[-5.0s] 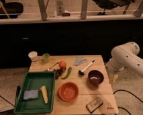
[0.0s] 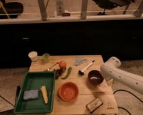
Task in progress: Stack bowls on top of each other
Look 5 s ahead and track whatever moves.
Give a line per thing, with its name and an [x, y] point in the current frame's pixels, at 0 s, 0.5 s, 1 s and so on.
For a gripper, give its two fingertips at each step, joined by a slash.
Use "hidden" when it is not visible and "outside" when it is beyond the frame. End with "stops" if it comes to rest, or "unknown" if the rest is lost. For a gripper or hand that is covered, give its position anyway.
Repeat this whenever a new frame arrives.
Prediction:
dark purple bowl: [96, 78] [96, 77] [97, 77] [98, 77] [99, 77] [99, 77] [100, 76] [101, 76] [102, 76] [102, 76] [103, 76]
robot's right gripper: [110, 86]/[101, 73] [109, 86]/[100, 73] [109, 87]/[100, 74] [108, 87]/[100, 75] [108, 88]/[100, 75] [107, 87]/[101, 76] [106, 85]/[102, 79] [105, 83]/[105, 81] [106, 83]/[105, 82] [107, 83]/[106, 82] [108, 85]/[106, 81]

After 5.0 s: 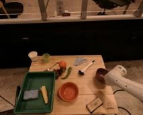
dark purple bowl: [103, 76] [103, 76] [103, 76] [102, 77] [102, 77] [102, 78] [102, 78] [101, 78] [101, 79] stops
robot's right gripper: [108, 85]/[106, 81] [108, 87]/[105, 80] [109, 88]/[103, 78] [109, 90]/[102, 78] [110, 91]/[102, 77] [110, 91]/[102, 77] [111, 91]/[101, 77] [111, 90]/[101, 77] [110, 90]/[101, 77] stops

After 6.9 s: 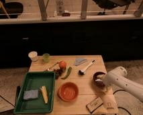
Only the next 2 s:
dark purple bowl: [101, 79] [101, 79] [101, 79] [99, 78] [99, 77]
robot's right gripper: [108, 90]/[98, 78] [109, 90]/[98, 78] [110, 90]/[101, 79] [107, 86]/[104, 82] [104, 85]/[104, 84]

